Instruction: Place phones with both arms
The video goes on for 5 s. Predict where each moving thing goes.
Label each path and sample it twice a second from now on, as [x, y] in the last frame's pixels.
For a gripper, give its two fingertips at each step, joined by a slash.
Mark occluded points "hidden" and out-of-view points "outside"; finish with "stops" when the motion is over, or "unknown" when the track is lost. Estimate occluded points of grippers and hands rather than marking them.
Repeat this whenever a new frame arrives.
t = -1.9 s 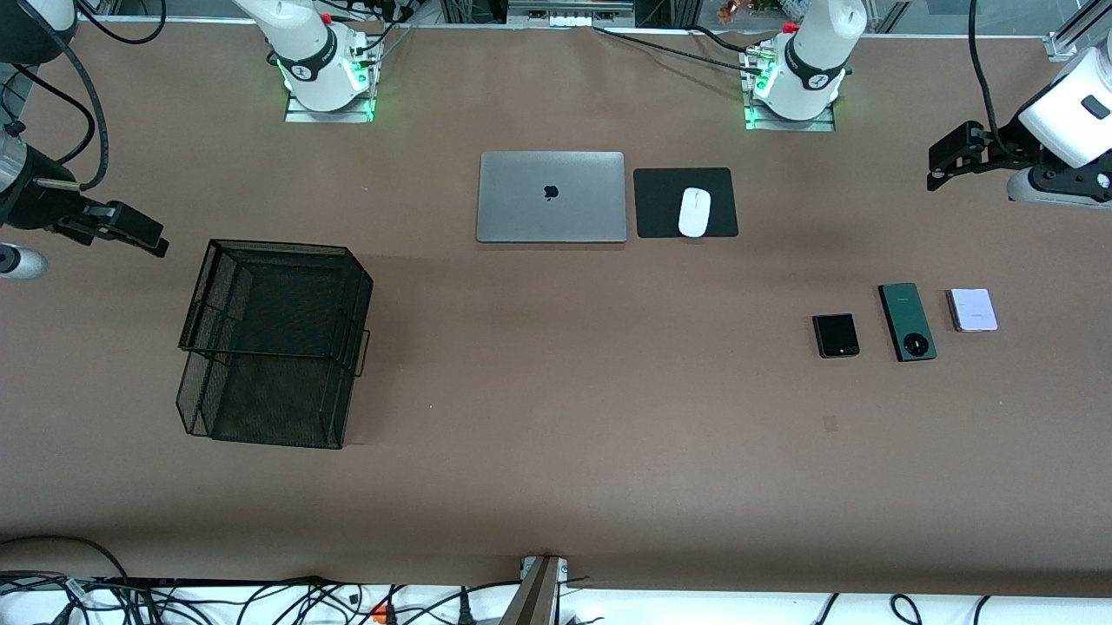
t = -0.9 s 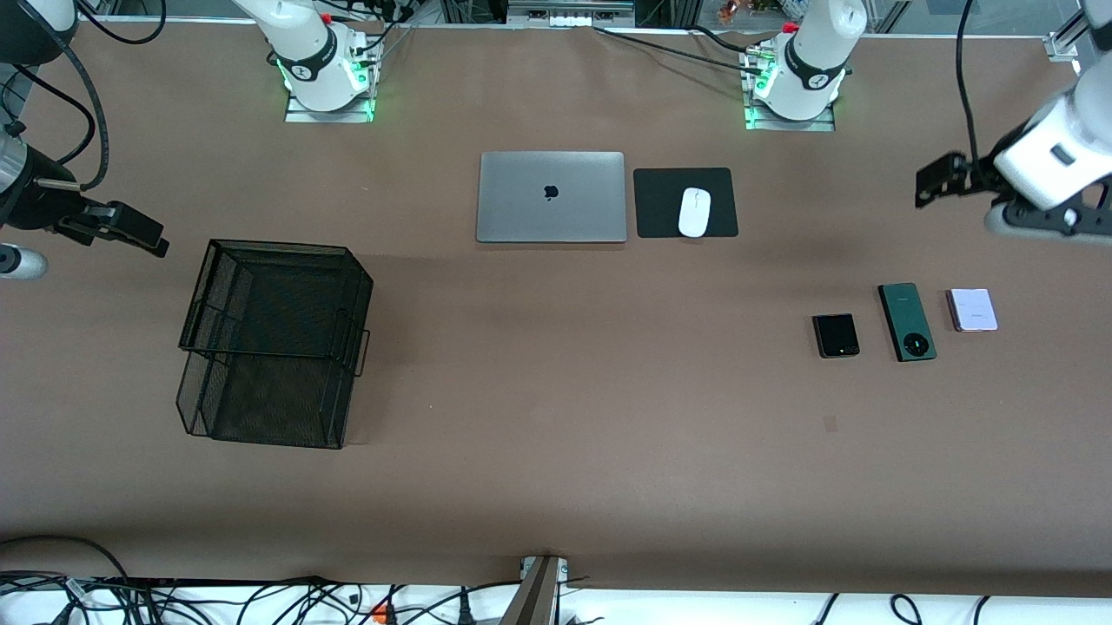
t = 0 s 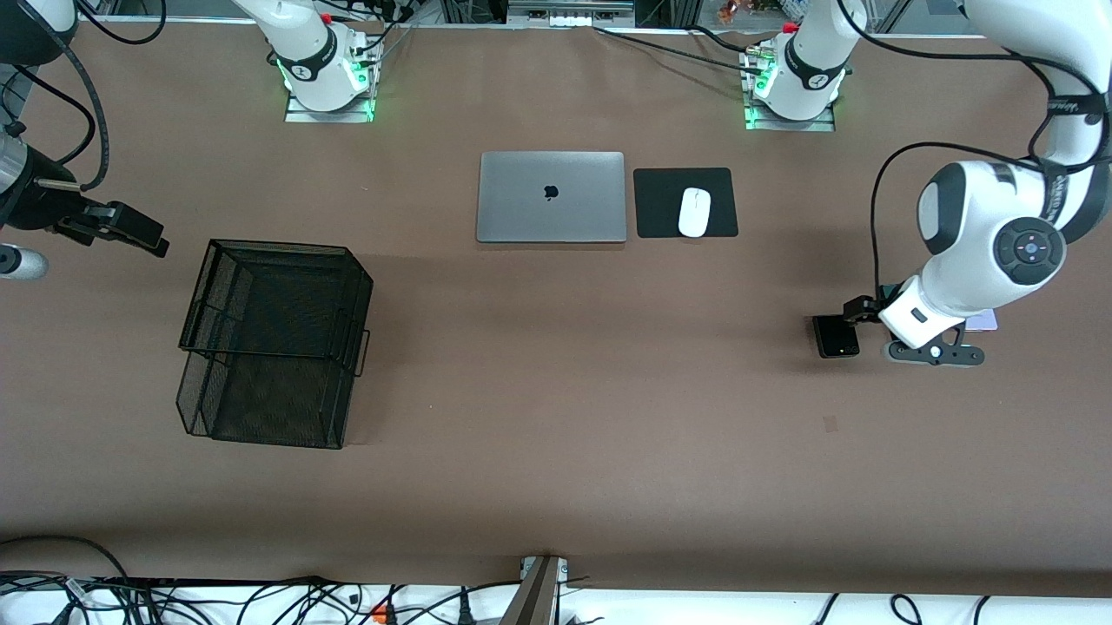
black folded phone: [836, 335] [836, 335] [836, 335] [836, 335] [836, 335] [830, 337] [814, 343] [798, 348] [747, 347] hidden [537, 318]
robot's left gripper: [852, 321]/[905, 325] [841, 330]/[890, 333] [823, 338]/[870, 339] [816, 341]/[860, 339] [813, 341]/[856, 337] [814, 344]/[849, 340] [813, 345]/[848, 340] [784, 356]/[821, 350] [670, 345]/[708, 337] [561, 317]/[599, 314] [516, 314]/[553, 314]

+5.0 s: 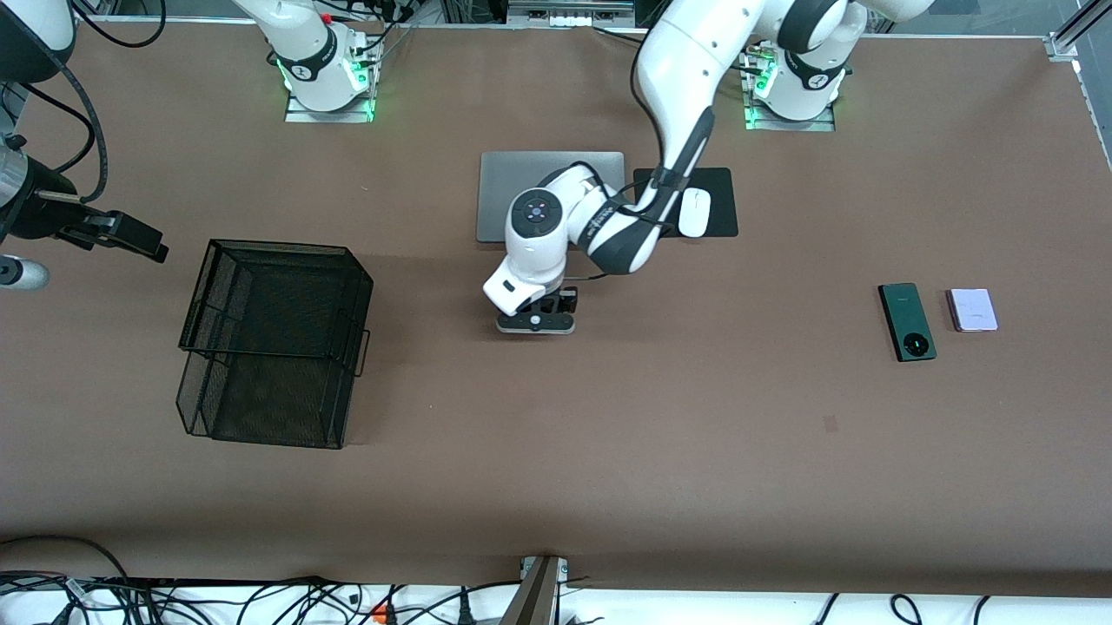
robot's left gripper: [516, 313]/[554, 314] [506, 322]/[543, 320] [500, 330]/[544, 325] [536, 337]/[584, 329] [640, 327]/[691, 324] [774, 327]/[828, 331] [895, 331]/[951, 334] [909, 330]/[959, 327] [897, 328]/[943, 323] [894, 327]/[940, 323] [884, 329]/[927, 327]
robot's right gripper: [96, 244]/[161, 256] [105, 252]/[168, 263] [106, 252]/[170, 264] [143, 257]/[206, 264] [337, 282]/[396, 284] [482, 302]/[532, 298] [502, 312]/[547, 305] [499, 324]/[543, 316] [498, 332]/[542, 324] [503, 332]/[540, 326] [437, 344]/[480, 344]

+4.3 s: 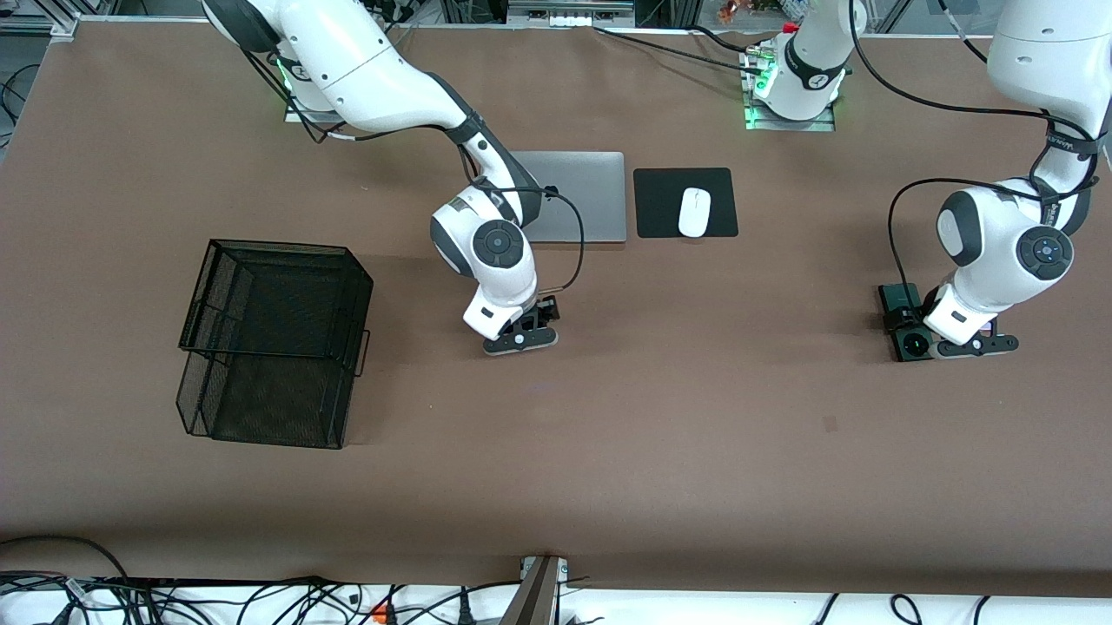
black folded phone: [523, 323] hidden hidden [245, 296] [238, 284] [235, 288] [242, 297] stops
green smartphone: [907, 321] [907, 321] [907, 321] [907, 321] [907, 321] [910, 324] [918, 331] [866, 345] [775, 344] [672, 330] [585, 323]
robot's left gripper: [890, 329]/[936, 325] [883, 330]/[926, 327] [884, 329]/[927, 327] [884, 327]/[926, 324] [887, 328]/[923, 325] [889, 328]/[924, 326] [900, 334]/[935, 332] [850, 352]/[886, 349] [753, 348]/[790, 348] [639, 332]/[678, 331] [563, 322]/[601, 321]
robot's right gripper: [500, 332]/[541, 325] [484, 339]/[522, 335] [327, 320]/[376, 326] [212, 296]/[260, 299] [217, 285]/[260, 288] [215, 291]/[256, 295] [217, 300]/[259, 305] [212, 300]/[260, 308] [190, 288]/[243, 296] stops

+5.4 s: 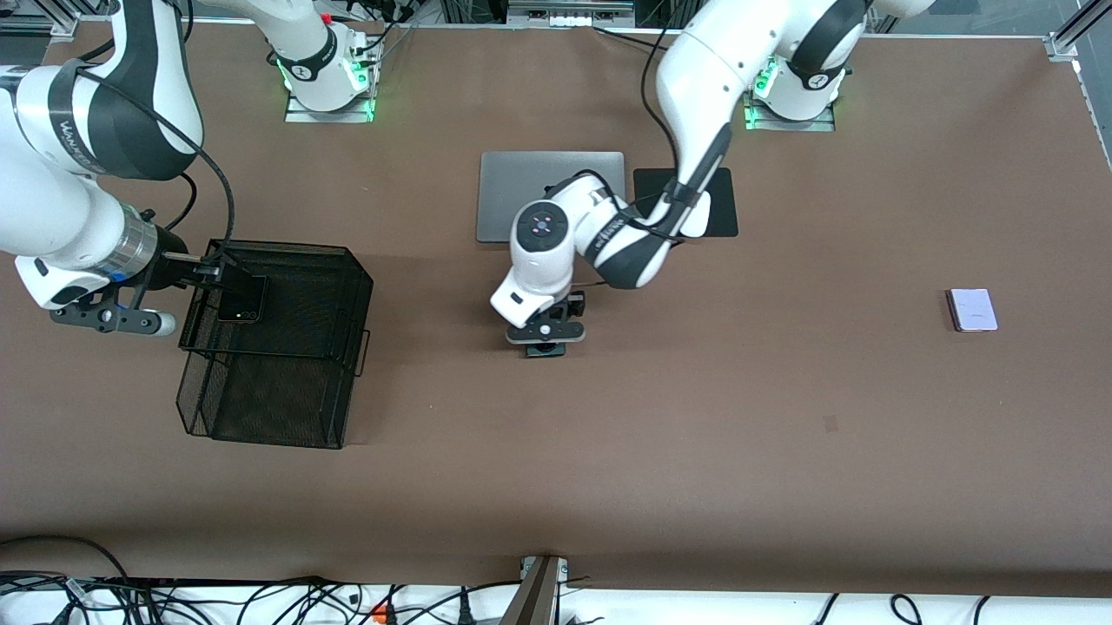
green smartphone: [546, 319] [536, 323] [535, 323] [535, 323] [535, 323] [535, 323] [535, 323] [535, 323] [532, 324] [499, 332] [465, 341]
robot's left gripper: [523, 319]/[560, 318] [515, 324]/[552, 322] [509, 327]/[554, 326] [561, 337]/[608, 333] [642, 336]/[691, 334] [770, 345]/[823, 348] [860, 349]/[915, 352] [962, 340]/[1020, 348] [1008, 331]/[1063, 334] [968, 317]/[1013, 315] [960, 309]/[1004, 306]
robot's right gripper: [187, 283]/[244, 291] [185, 282]/[242, 290] [184, 282]/[241, 290] [210, 273]/[267, 279] [362, 275]/[420, 271] [494, 320]/[543, 319] [515, 322]/[561, 320] [511, 325]/[556, 321] [512, 325]/[556, 321] [519, 326]/[555, 323] [457, 339]/[498, 342]

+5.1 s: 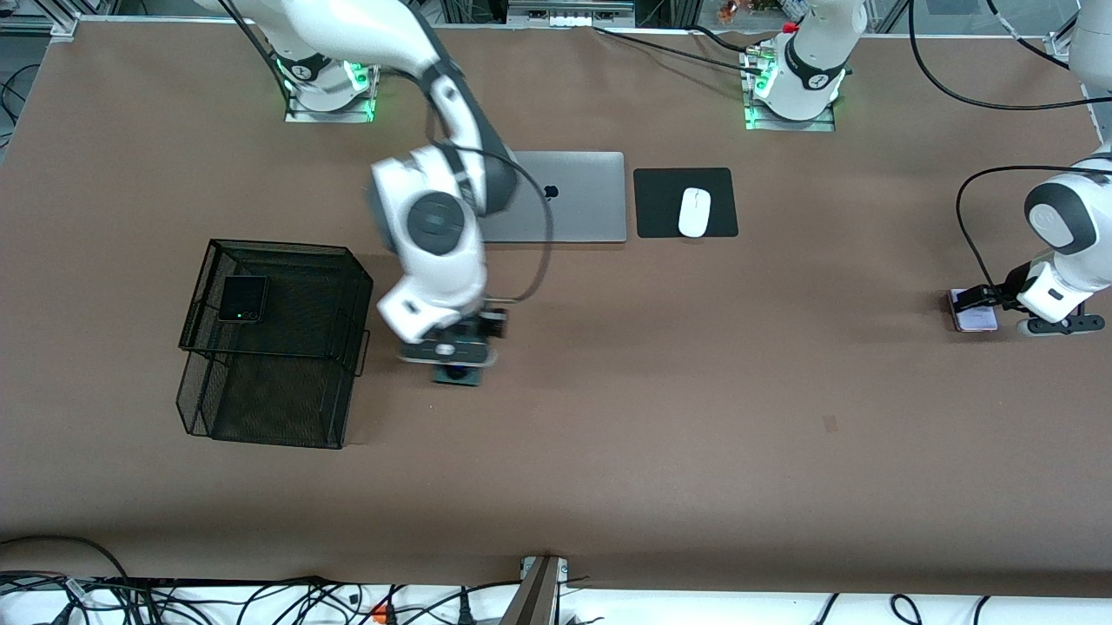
green smartphone: [460, 342] [355, 313] [318, 294] [287, 286] [291, 289] stops
lilac folded phone: [973, 309] [973, 309] [973, 309] [973, 309] [973, 312] [974, 322] [925, 344] [813, 354] hidden [566, 330] [532, 318]
robot's left gripper: [959, 308]/[1002, 306] [954, 304]/[998, 305] [950, 307]/[994, 308] [947, 309]/[991, 310] [950, 311]/[987, 311] [953, 318]/[990, 319] [902, 346]/[939, 346] [770, 352]/[809, 350] [645, 335]/[684, 330] [563, 327]/[602, 323] [509, 311]/[548, 311]
robot's right gripper: [436, 335]/[479, 339] [291, 300]/[338, 306] [283, 280]/[324, 285] [271, 286]/[310, 290] [274, 289]/[313, 293] [277, 290]/[319, 294] [270, 294]/[319, 298] [222, 271]/[276, 277] [157, 253]/[212, 259] [146, 270]/[201, 276] [148, 270]/[203, 276]

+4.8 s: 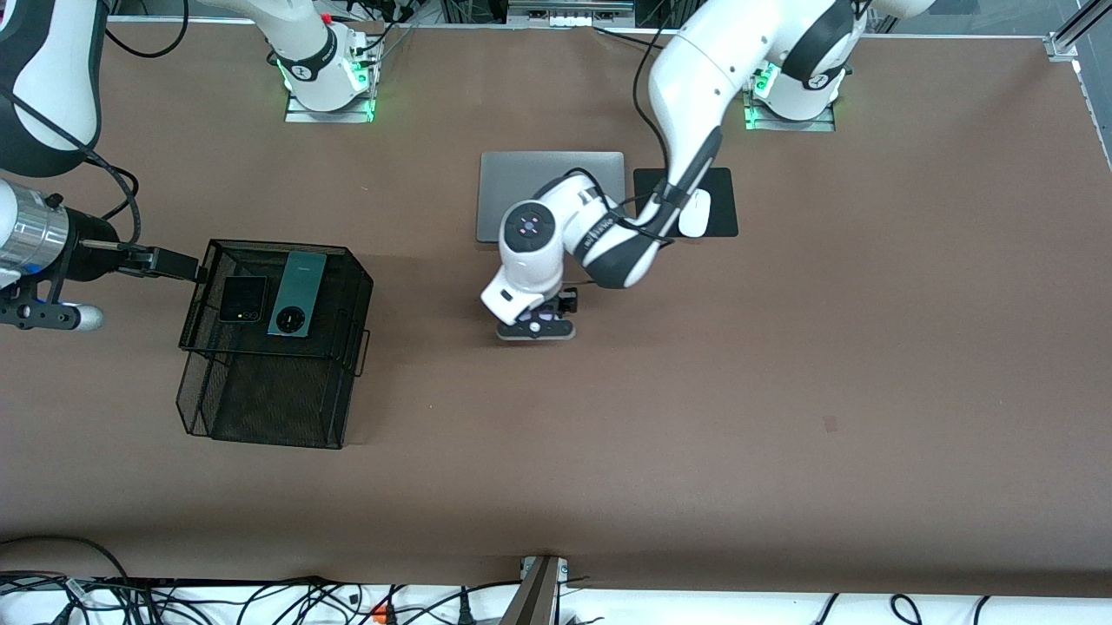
lilac folded phone: [535, 321] [523, 310] [523, 309] [523, 309] [523, 309] [523, 309] [523, 309] [523, 309] [523, 309] [513, 315] [409, 343]
robot's left gripper: [517, 313]/[556, 313] [502, 306]/[539, 305] [514, 328]/[559, 323] [632, 362]/[683, 347] [796, 350]/[857, 343] [938, 277]/[1010, 279] [940, 214]/[1014, 221] [924, 185]/[997, 194] [928, 176]/[1001, 185] [939, 176]/[1011, 184] [950, 168]/[1023, 175]
robot's right gripper: [147, 270]/[202, 276] [189, 279]/[242, 283] [163, 282]/[221, 284] [261, 294]/[317, 303] [437, 298]/[489, 310] [507, 308]/[553, 314] [499, 315]/[544, 319] [497, 308]/[541, 311] [501, 306]/[540, 309] [499, 310]/[537, 313] [387, 338]/[435, 341]

